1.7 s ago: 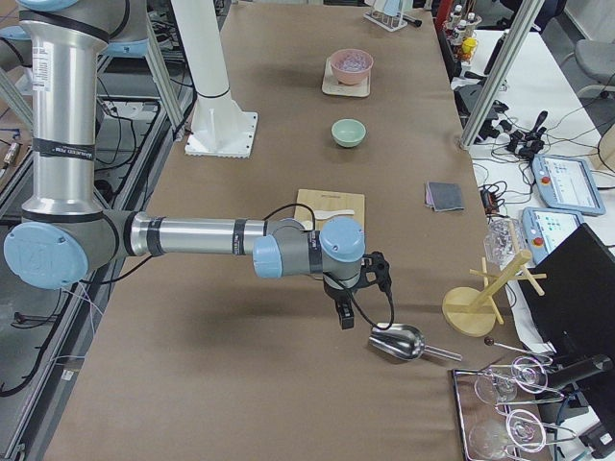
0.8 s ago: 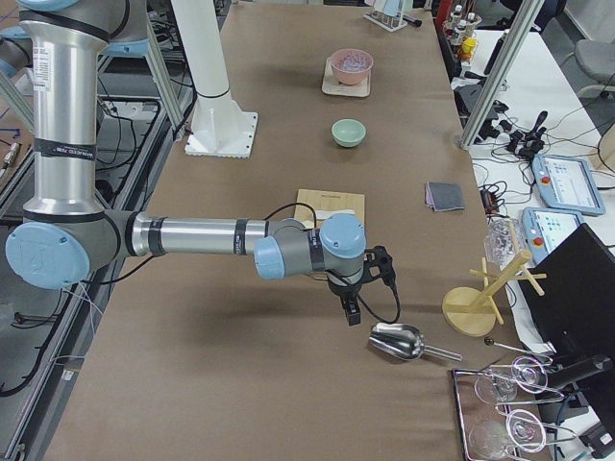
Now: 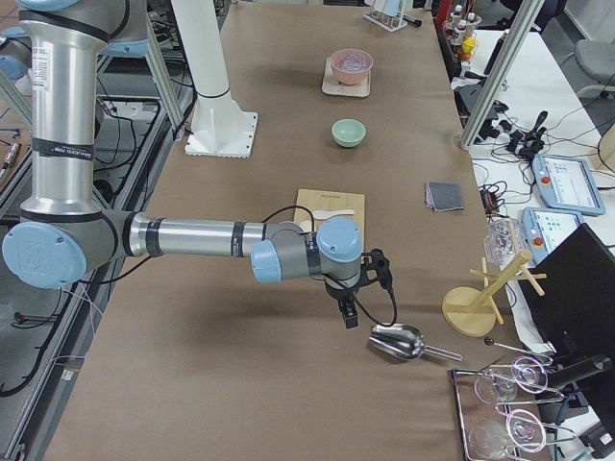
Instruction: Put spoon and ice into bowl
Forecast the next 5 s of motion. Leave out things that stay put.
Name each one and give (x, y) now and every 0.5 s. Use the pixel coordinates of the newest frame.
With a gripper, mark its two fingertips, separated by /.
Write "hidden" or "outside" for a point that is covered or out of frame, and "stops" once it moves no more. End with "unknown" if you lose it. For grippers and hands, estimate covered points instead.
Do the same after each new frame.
robot's left gripper: outside/(344, 1) outside/(343, 3) (344, 2)/(341, 9) (345, 3)/(342, 9) (353, 7)/(352, 12) (358, 18)/(358, 24) (357, 34)/(361, 40) (351, 51)/(356, 59) (346, 60)/(349, 68) (341, 65)/(344, 73) (340, 67)/(343, 74)
robot's right gripper: (339, 288)/(349, 321) (339, 289)/(349, 321) (340, 287)/(349, 319) (344, 280)/(356, 311) (353, 264)/(363, 294) (362, 244)/(368, 273) (366, 234)/(369, 261) (364, 228)/(367, 255) stops

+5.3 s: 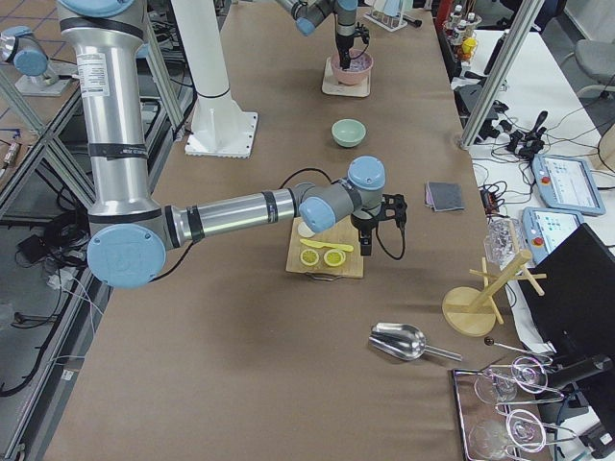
clear ice cube: hidden hidden hidden hidden hidden hidden (358, 71) (357, 82) (357, 94) (354, 103) (353, 111)
robot's left gripper: (340, 67)/(343, 75) (341, 69)/(342, 75) (342, 71)/(343, 74) (343, 70)/(344, 73) (346, 62)/(347, 65) (353, 58)/(353, 61) (356, 66)/(357, 69) (354, 80)/(355, 83) (355, 92)/(356, 95) (352, 100)/(354, 103) (349, 111)/(350, 114)
robot's right gripper: (363, 226)/(365, 253) (363, 226)/(365, 253) (363, 224)/(365, 250) (365, 218)/(367, 243) (366, 207)/(368, 230) (359, 202)/(360, 222) (349, 201)/(351, 218) (344, 204)/(346, 217) (341, 207)/(342, 218) (338, 211)/(338, 215) (336, 207)/(336, 211)

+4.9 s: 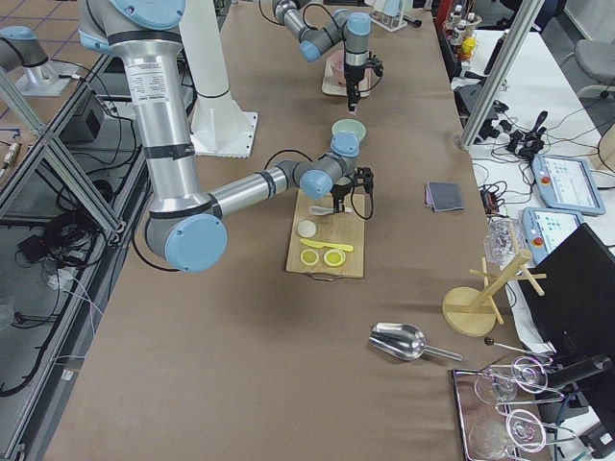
white spoon: (328, 210) (334, 187) (341, 164) (347, 140) hidden hidden hidden (354, 136) stops
robot's left gripper: (350, 109)/(351, 112) (347, 117)/(348, 118) (346, 97)/(349, 103) (348, 64)/(348, 71) (350, 55)/(350, 62) (350, 54)/(350, 61) (355, 42)/(355, 49) (351, 18)/(347, 26) (338, 4)/(333, 13) outside/(332, 7) outside/(331, 7)
robot's right gripper: (336, 208)/(336, 212) (342, 197)/(342, 201) (353, 166)/(353, 170) (358, 139)/(357, 142) (365, 125)/(364, 128) (363, 128)/(360, 136) (362, 146)/(358, 167) (364, 199)/(366, 223) (357, 248)/(364, 277) (348, 269)/(356, 300) (345, 272)/(353, 304)

